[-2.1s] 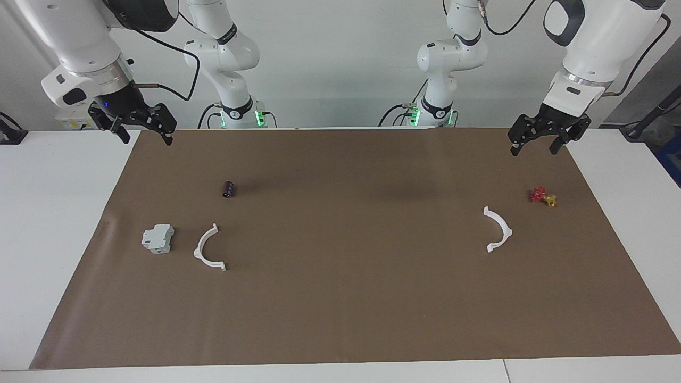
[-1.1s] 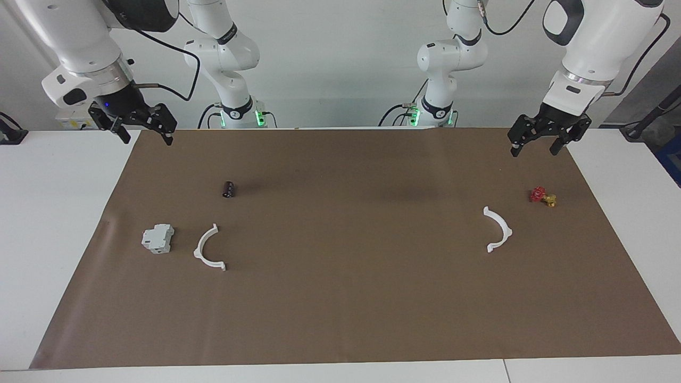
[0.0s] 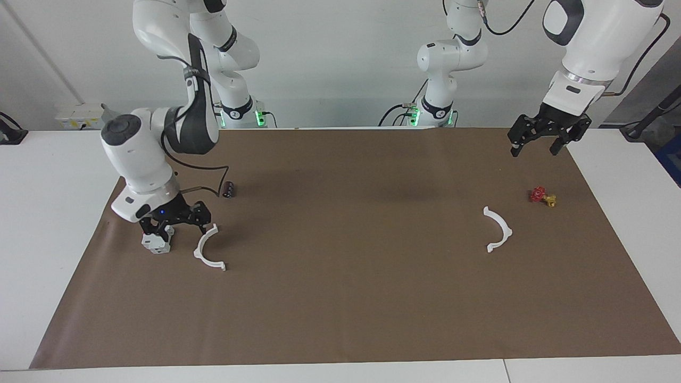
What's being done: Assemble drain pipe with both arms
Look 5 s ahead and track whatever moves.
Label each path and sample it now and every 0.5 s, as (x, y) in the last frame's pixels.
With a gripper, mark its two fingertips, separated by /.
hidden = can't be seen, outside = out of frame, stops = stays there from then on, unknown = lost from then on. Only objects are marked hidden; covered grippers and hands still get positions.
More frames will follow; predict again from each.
white half-ring pipe clamp: (209, 248) (209, 248) (215, 246) (230, 243) (294, 234) (320, 230) (335, 228) stops
robot's left gripper: (518, 153)/(554, 151) (517, 153)/(554, 151) (517, 153)/(554, 151) (517, 153)/(554, 151) (517, 153)/(554, 151) (517, 153)/(554, 151) (517, 153)/(554, 151) (517, 153)/(554, 151) (518, 154)/(554, 152) (522, 183)/(555, 179) (513, 209)/(538, 201)
robot's right gripper: (171, 248)/(205, 240) (181, 259)/(210, 248) (195, 257)/(201, 254) (224, 251)/(231, 249) (293, 235)/(299, 234) (318, 230)/(324, 230) (323, 229)/(329, 229) (323, 230)/(329, 230) (309, 224)/(336, 224) (226, 200)/(262, 203) (168, 180)/(203, 184)

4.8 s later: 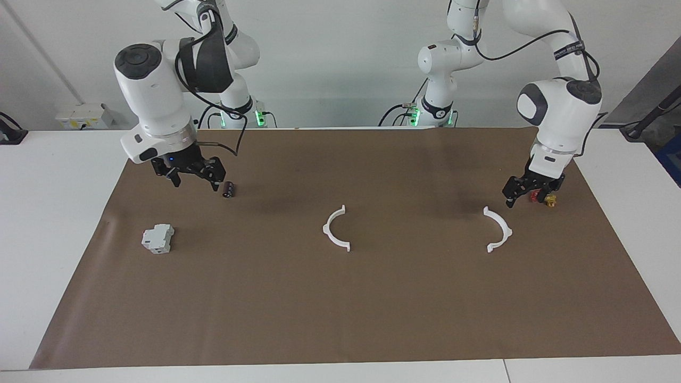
white half-ring pipe clamp: (498, 229) (498, 229) (498, 229) (498, 229) (498, 229) (498, 229) (498, 229) (496, 230) (477, 231) (437, 234) (397, 238)
robot's left gripper: (513, 205)/(541, 200) (509, 211)/(531, 202) (482, 229)/(502, 220) (484, 229)/(505, 220) (487, 228)/(508, 219) (488, 227)/(509, 218) (488, 227)/(509, 218) (494, 226)/(499, 224) (487, 229)/(489, 228) (431, 224)/(433, 223) (385, 224)/(387, 223)
robot's right gripper: (181, 185)/(216, 189) (138, 175)/(174, 178) (118, 139)/(158, 142) (122, 138)/(162, 140) stops

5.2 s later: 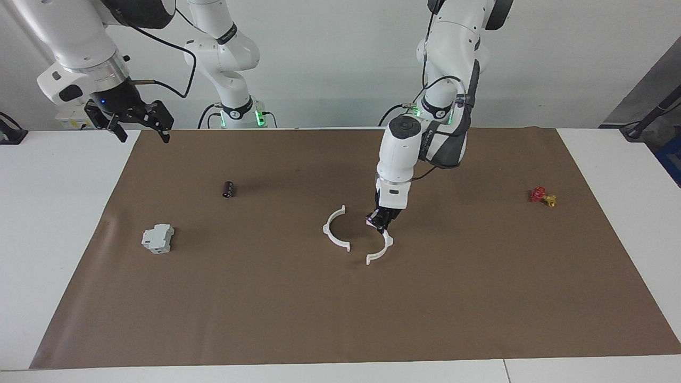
white half-ring pipe clamp: (380, 239) (375, 239) (369, 233) (364, 230) (363, 230) stops
robot's left gripper: (381, 232)/(383, 231) (373, 228)/(374, 226) (370, 224)/(371, 223) (363, 221)/(364, 220) (363, 221)/(364, 219) (360, 219)/(361, 218) (359, 219)/(361, 218) (358, 219)/(360, 218) (357, 220)/(361, 217) (350, 224)/(367, 208) (358, 224)/(376, 206)

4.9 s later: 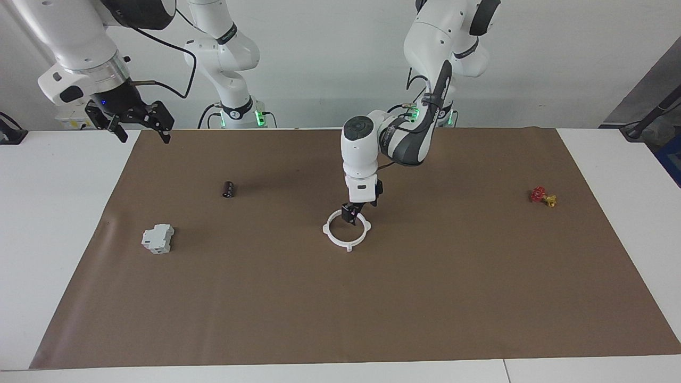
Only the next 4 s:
robot's left gripper: (353, 224)/(371, 207) (410, 204)/(432, 186) (491, 179)/(521, 167) (516, 170)/(548, 165) (501, 164)/(535, 161) (505, 161)/(538, 158) (509, 145)/(542, 142) (504, 142)/(537, 141) (498, 142)/(532, 141)

